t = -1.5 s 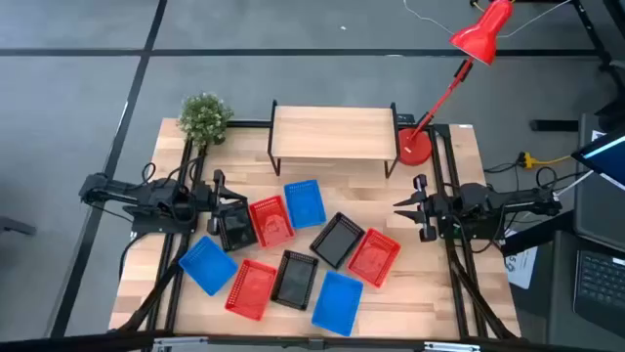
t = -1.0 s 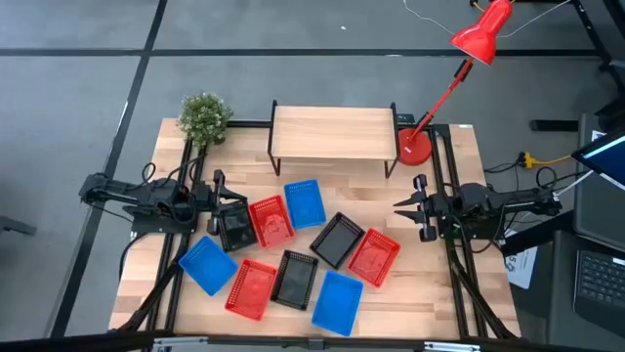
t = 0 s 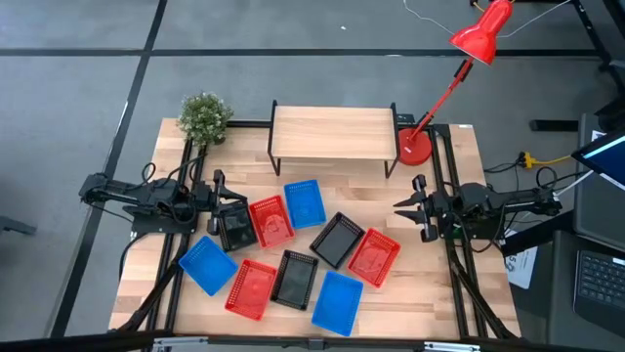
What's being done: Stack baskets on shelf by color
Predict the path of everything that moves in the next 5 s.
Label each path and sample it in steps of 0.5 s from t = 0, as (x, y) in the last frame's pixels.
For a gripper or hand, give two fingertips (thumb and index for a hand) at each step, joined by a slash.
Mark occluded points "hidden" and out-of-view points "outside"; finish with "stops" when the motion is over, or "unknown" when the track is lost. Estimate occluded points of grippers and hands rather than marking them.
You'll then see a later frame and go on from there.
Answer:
red plastic basket: (374, 257) (374, 257) (374, 257) (374, 257) (374, 257) (374, 257) (374, 257) (374, 257) (374, 256) (381, 241) (386, 199)
robot's right gripper: (394, 212)/(394, 206) (397, 220)/(395, 215) (407, 234)/(403, 229) (425, 215)/(421, 209) (384, 222)/(382, 216) (353, 217)/(352, 208) (350, 233)/(352, 221) (367, 290)/(372, 278) (371, 291)/(376, 279) (387, 275)/(387, 275) (375, 216)/(375, 216)

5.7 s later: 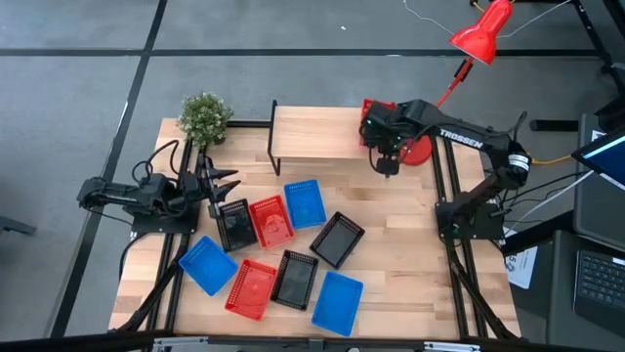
blue plastic basket: (305, 203) (305, 203) (305, 203) (305, 203) (305, 203) (305, 203) (305, 203) (305, 203) (307, 203) (309, 168) (320, 133)
robot's right gripper: (382, 151)/(382, 151) (382, 155)/(382, 154) (383, 156)/(383, 150) (380, 157)/(380, 145) (364, 180)/(366, 168) (334, 221)/(334, 208) (312, 223)/(312, 210) (309, 230)/(309, 218) (312, 225)/(312, 224) (308, 204)/(308, 204) (322, 147)/(322, 146)

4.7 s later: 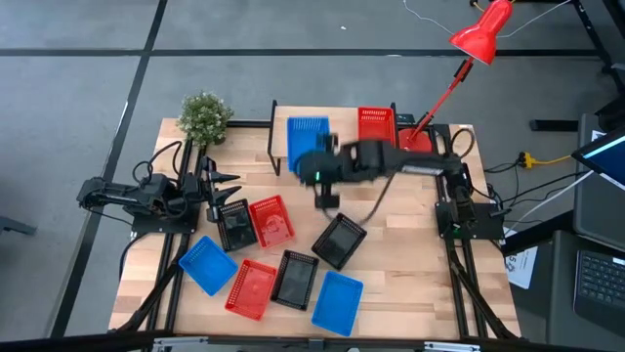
blue plastic basket: (309, 145) (328, 125) (333, 128) stops
robot's right gripper: (313, 169)/(313, 169) (330, 148)/(330, 148) (337, 151)/(337, 151) (339, 154)/(340, 150) (341, 152)/(341, 145) (339, 151)/(338, 144) (338, 147)/(337, 140) (337, 163)/(338, 156) (328, 249)/(327, 241) (327, 269)/(331, 264) (323, 266)/(326, 261)

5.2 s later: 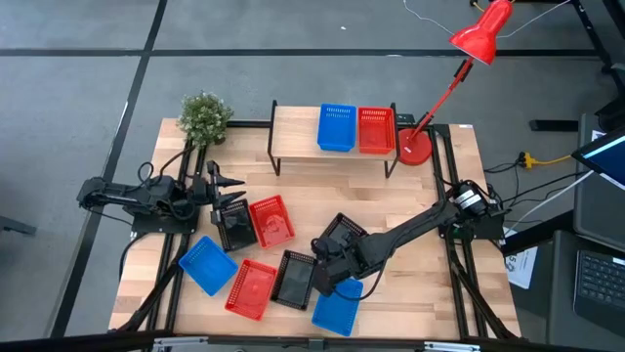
black plastic basket: (236, 225) (236, 225) (236, 225) (236, 225) (236, 225) (235, 223) (243, 188) (258, 155) (275, 141) (292, 126) (292, 127)
robot's left gripper: (244, 184)/(245, 192) (257, 217)/(256, 225) (246, 234)/(246, 241) (251, 237)/(252, 244) (254, 238)/(255, 245) (250, 242)/(252, 247) (245, 216)/(245, 216) (287, 152)/(287, 152) (297, 153)/(297, 153) (301, 144)/(301, 147) (301, 144)/(302, 150)
robot's right gripper: (322, 265)/(326, 259) (348, 221)/(353, 216) (376, 167)/(381, 162) (402, 185)/(407, 181) (401, 191)/(405, 186) stops

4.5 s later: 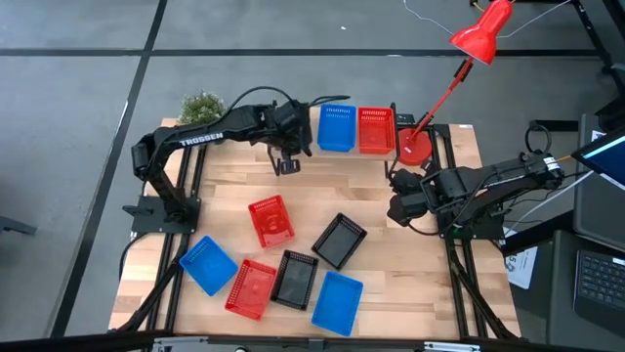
human hand: outside outside outside outside outside outside outside (359, 343)/(370, 335) (348, 339)/(359, 331) (347, 338)/(357, 331) (339, 336)/(348, 329)
robot's left gripper: (301, 144)/(301, 147) (301, 144)/(302, 150) (294, 142)/(295, 147) (291, 143)/(292, 148) (324, 119)/(325, 125) (300, 128)/(301, 134) (261, 142)/(263, 148) (244, 165)/(246, 171) stops
robot's right gripper: (400, 191)/(403, 186) (400, 191)/(403, 186) (400, 191)/(403, 186) (400, 191)/(403, 186) (400, 192)/(403, 186) (376, 178)/(380, 173) (335, 114)/(338, 108) (329, 117)/(331, 112) (322, 115)/(324, 109) (317, 115)/(319, 110) (307, 111)/(308, 105)

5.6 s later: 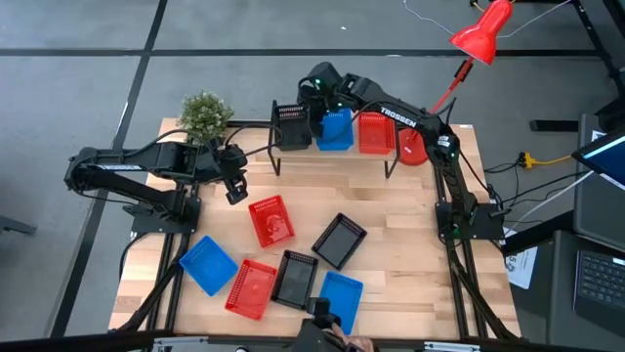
human hand: (326, 332)/(334, 325) (329, 335)/(337, 328) (328, 343)/(337, 335) (328, 346)/(338, 338) (329, 345)/(339, 337) outside outside outside outside outside outside
robot's left gripper: (245, 165)/(248, 170) (245, 165)/(248, 170) (245, 165)/(248, 170) (245, 165)/(248, 170) (245, 165)/(248, 170) (246, 165)/(248, 170) (246, 165)/(248, 170) (246, 165)/(248, 170) (246, 165)/(248, 170) (246, 168)/(249, 173) (258, 187)/(259, 193)
robot's right gripper: (300, 114)/(301, 109) (304, 118)/(306, 113) (307, 121)/(309, 115) (304, 124)/(306, 118) (321, 116)/(322, 111) (341, 137)/(342, 131) (342, 142)/(344, 136) (340, 144)/(341, 138) (342, 147)/(344, 142) (335, 213)/(337, 207) (329, 261)/(332, 255)

